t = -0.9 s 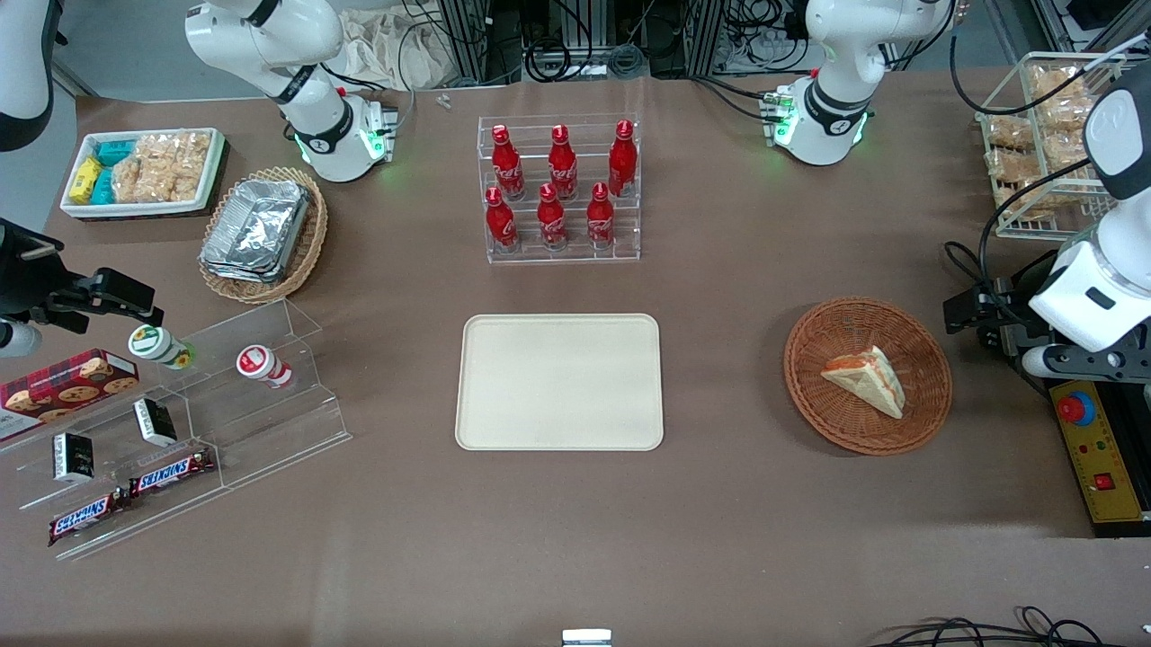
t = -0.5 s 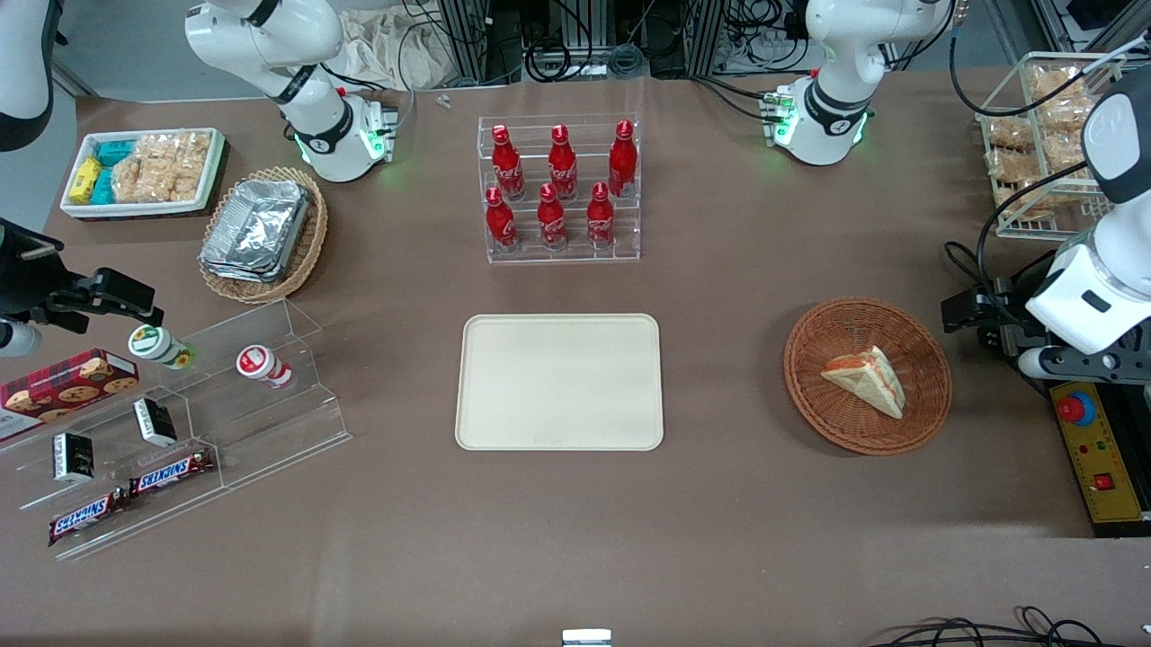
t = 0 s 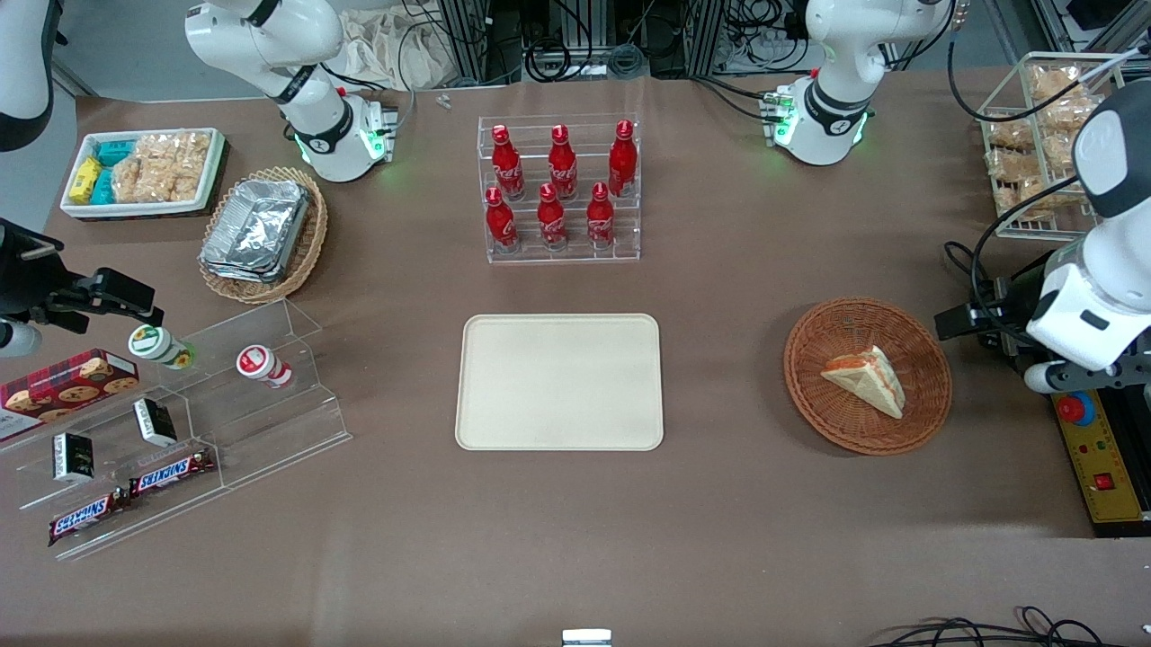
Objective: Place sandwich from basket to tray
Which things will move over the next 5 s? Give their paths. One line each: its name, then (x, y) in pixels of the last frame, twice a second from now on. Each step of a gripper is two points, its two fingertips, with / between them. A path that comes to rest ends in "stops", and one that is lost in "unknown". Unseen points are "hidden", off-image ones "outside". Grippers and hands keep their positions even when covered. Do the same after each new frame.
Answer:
triangular sandwich: (869, 379) (869, 379) (869, 379) (869, 379) (869, 380) (876, 386) (882, 392) (884, 378) (820, 364) (695, 370) hidden
gripper: (943, 345)/(1010, 336) (918, 377)/(968, 347) (883, 390)/(921, 356) (874, 401)/(905, 364) (867, 401)/(897, 365) (866, 398)/(883, 378) (881, 404)/(891, 393) (903, 385)/(913, 378) (827, 365)/(838, 361) (689, 380)/(699, 378) (637, 393)/(646, 392)

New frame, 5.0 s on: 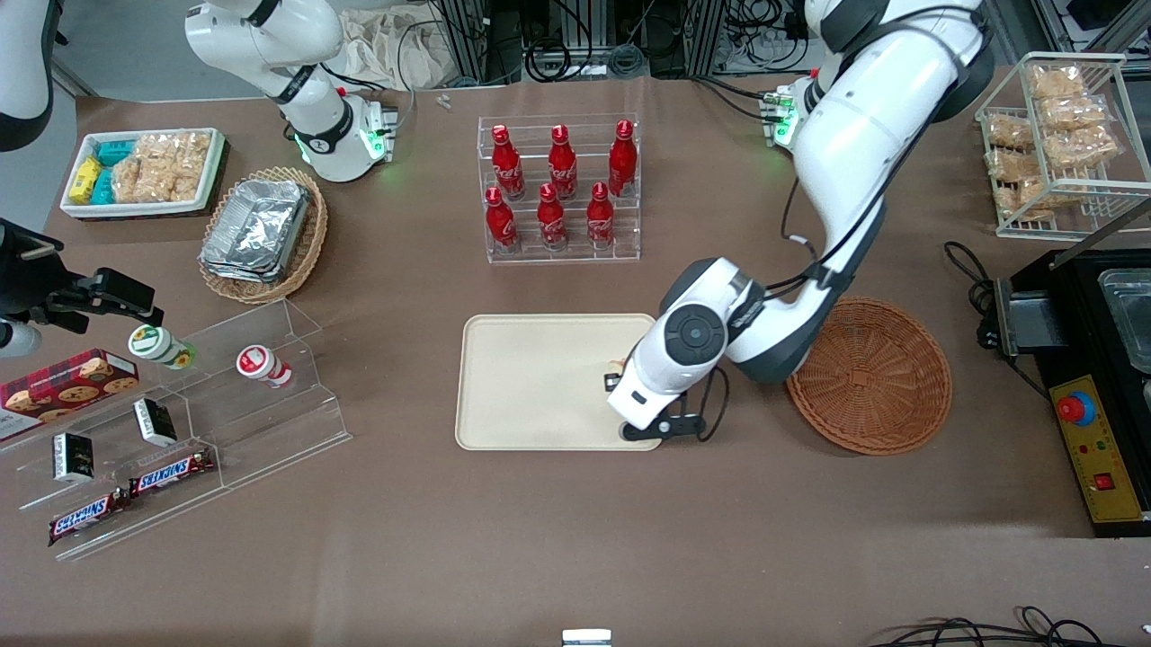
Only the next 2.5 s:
gripper: (632, 396)/(642, 395) (625, 399)/(635, 399) (619, 394)/(661, 392) (698, 374)/(757, 361) (798, 334)/(864, 320) (890, 313)/(959, 301)

